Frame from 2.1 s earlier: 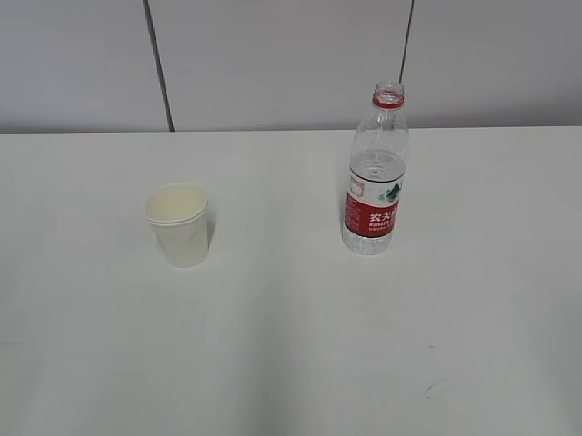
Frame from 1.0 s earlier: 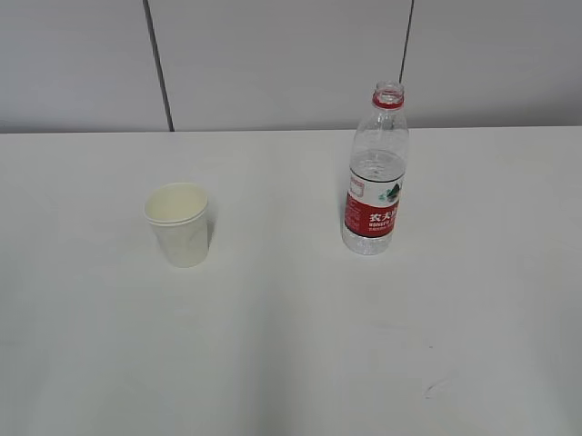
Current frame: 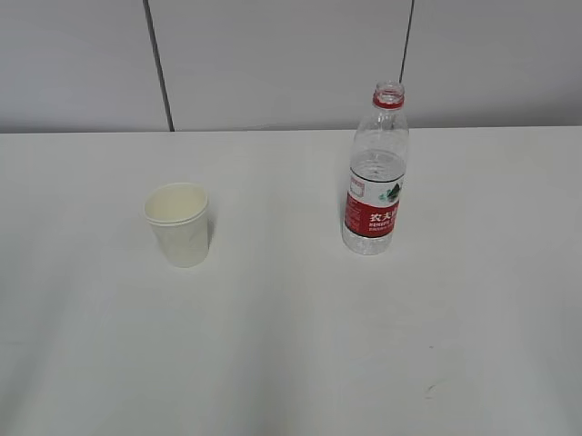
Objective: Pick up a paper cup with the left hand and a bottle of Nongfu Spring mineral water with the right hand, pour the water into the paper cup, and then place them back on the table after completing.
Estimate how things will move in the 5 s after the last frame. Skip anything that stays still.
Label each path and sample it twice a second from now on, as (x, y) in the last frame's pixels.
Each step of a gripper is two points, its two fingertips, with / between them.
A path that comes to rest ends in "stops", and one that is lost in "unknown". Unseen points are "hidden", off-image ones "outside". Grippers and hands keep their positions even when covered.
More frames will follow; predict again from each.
robot's left gripper: outside outside outside (21, 191)/(70, 195) (74, 208)/(117, 226) (104, 213)/(144, 232) (128, 239)/(172, 258) (157, 233)/(197, 250) (169, 226)/(207, 240) (174, 228)/(201, 238) (175, 228)/(201, 237)
robot's right gripper: outside outside outside outside outside outside outside outside outside outside (505, 147)/(557, 128)

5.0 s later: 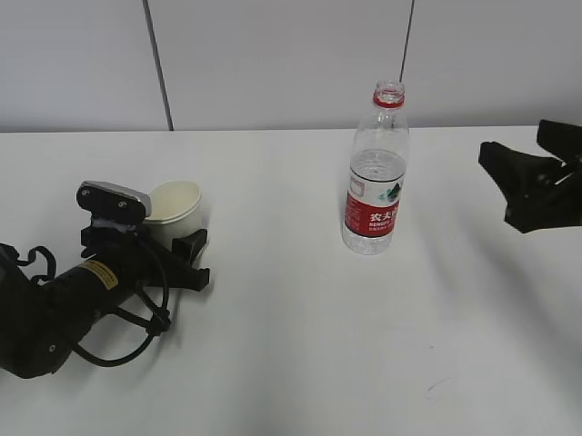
white paper cup: (174, 222) (174, 222) (174, 222) (174, 222) (174, 222) (174, 222) (182, 227) (220, 248) (262, 263) (286, 260) (289, 257)
clear water bottle with red label: (376, 173) (376, 173) (376, 173) (376, 173) (374, 172) (371, 171) (373, 168) (372, 167) (368, 166) (366, 168) (363, 171)
robot's left gripper: (175, 228)/(201, 237) (175, 228)/(201, 237) (175, 228)/(201, 237) (175, 228)/(200, 237) (175, 228)/(201, 237) (175, 228)/(200, 237) (180, 229)/(206, 239) (227, 251)/(247, 265) (272, 265)/(291, 286) (298, 259)/(317, 281) (297, 258)/(316, 280)
robot's right gripper: (497, 149)/(547, 130) (449, 182)/(490, 171) (443, 185)/(486, 174) (414, 178)/(460, 163) (362, 198)/(401, 182) (342, 189)/(379, 174) (350, 183)/(372, 174) (351, 184)/(372, 173) (351, 185)/(371, 168) (352, 183)/(369, 157) (353, 179)/(366, 150)

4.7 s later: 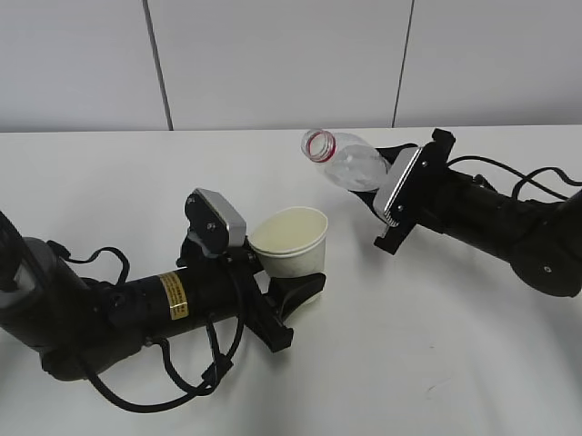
white paper cup: (289, 257) (289, 257) (290, 260) (291, 265) (291, 267) stops
robot's left gripper: (297, 258)/(316, 280) (297, 258)/(316, 280) (297, 260)/(316, 282) (295, 265)/(315, 287) (296, 267)/(315, 290) stops
robot's right gripper: (352, 181)/(368, 154) (354, 179)/(365, 150) (357, 176)/(366, 147) (361, 171)/(368, 142) (362, 170)/(367, 142) (363, 168)/(368, 141) stops

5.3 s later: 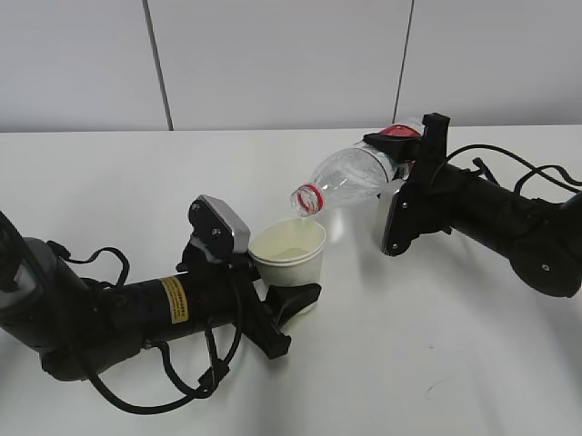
white paper cup: (288, 268) (279, 258) (270, 247) (257, 236) (229, 221) (187, 206) (151, 202) (144, 200) stops
clear water bottle with red label: (363, 166) (378, 157) (393, 148) (413, 140) (419, 144) (420, 153) (420, 153) (421, 153) (421, 153) (421, 153) (419, 157)
robot's left gripper: (293, 268)/(312, 290) (291, 265)/(310, 288) (276, 250)/(297, 270) (259, 239)/(283, 254) (234, 227)/(260, 238) (186, 212)/(213, 218) (145, 208)/(172, 213) (147, 208)/(174, 213) (130, 214)/(174, 220) (126, 230)/(170, 238) (97, 243)/(143, 250)
robot's right gripper: (366, 167)/(372, 139) (370, 171)/(381, 143) (376, 169)/(397, 147) (393, 155)/(419, 146) (396, 157)/(422, 151) (397, 167)/(423, 162) stops

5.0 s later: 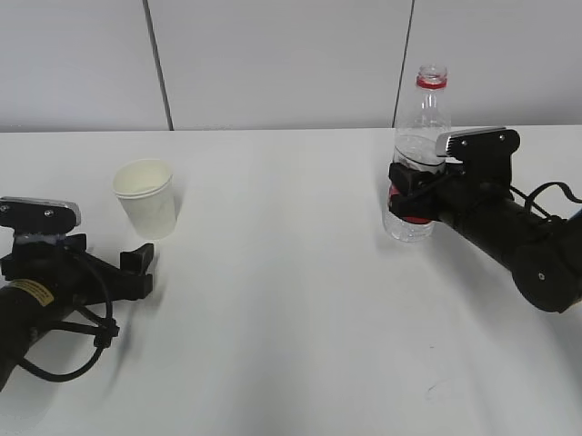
robot's left gripper: (96, 243)/(142, 251) (106, 236)/(150, 246) (110, 236)/(154, 247) (115, 237)/(158, 248) (118, 237)/(160, 249) (120, 240)/(162, 253) (99, 194)/(146, 205) (98, 162)/(145, 174) (108, 124)/(155, 134) (101, 104)/(148, 109) (44, 129)/(98, 136)
robot's right gripper: (397, 170)/(421, 166) (394, 174)/(418, 169) (390, 175)/(424, 168) (394, 188)/(438, 182) (401, 198)/(444, 192) (419, 197)/(463, 190) (439, 164)/(488, 155) (456, 131)/(508, 122) (477, 63)/(533, 55) (511, 35)/(572, 36) (533, 67)/outside

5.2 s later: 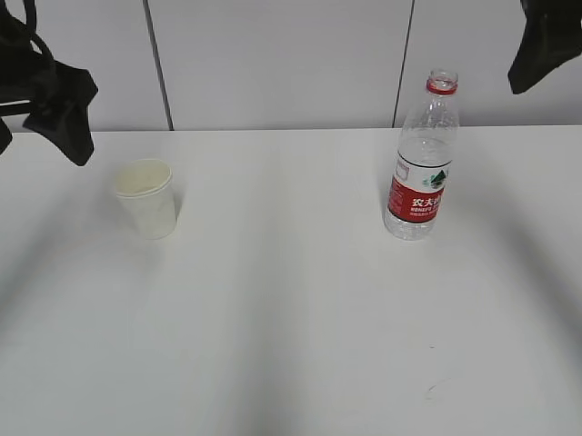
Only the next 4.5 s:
robot's left gripper: (26, 142)/(81, 150) (29, 141)/(85, 148) outside outside outside stops
robot's right gripper: (522, 80)/outside (529, 83)/outside outside outside/(341, 17) outside stops

